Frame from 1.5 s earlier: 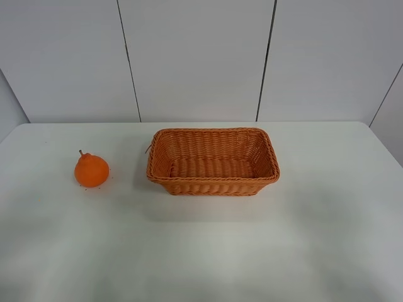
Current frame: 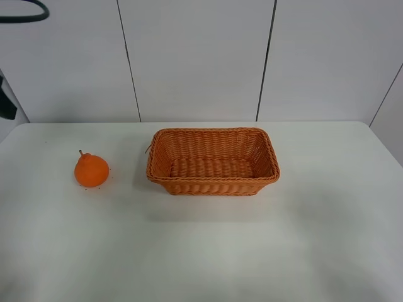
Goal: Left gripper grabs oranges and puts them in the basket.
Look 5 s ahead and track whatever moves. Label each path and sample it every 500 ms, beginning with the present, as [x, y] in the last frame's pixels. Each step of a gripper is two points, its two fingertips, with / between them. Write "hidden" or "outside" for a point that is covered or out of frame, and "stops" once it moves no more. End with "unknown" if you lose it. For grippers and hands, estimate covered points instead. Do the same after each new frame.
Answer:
orange fruit with stem: [92, 171] [92, 171] [93, 171] [93, 171] [92, 171] [73, 113] [117, 100] [187, 122] [201, 156] [200, 163] [198, 160]
black robot gripper: outside [37, 129]/[72, 128] [61, 151]/[92, 150] [73, 168]/[98, 167] [77, 164]/[91, 167] [57, 106]/[73, 111] [102, 92]/[118, 98] [174, 113]/[188, 121] [191, 147]/[202, 153] [188, 151]/[213, 160] [180, 113]/[210, 124]

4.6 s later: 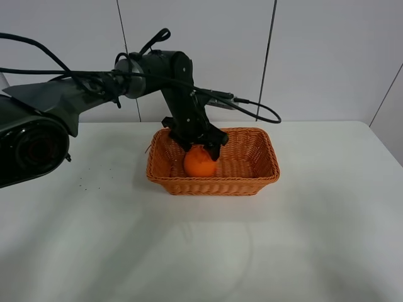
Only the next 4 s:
black robot gripper: [187, 151]/[215, 160] [174, 108]/[205, 117] [129, 107]/[161, 113] [84, 106]/[117, 109] [49, 105]/[83, 106] outside outside outside outside

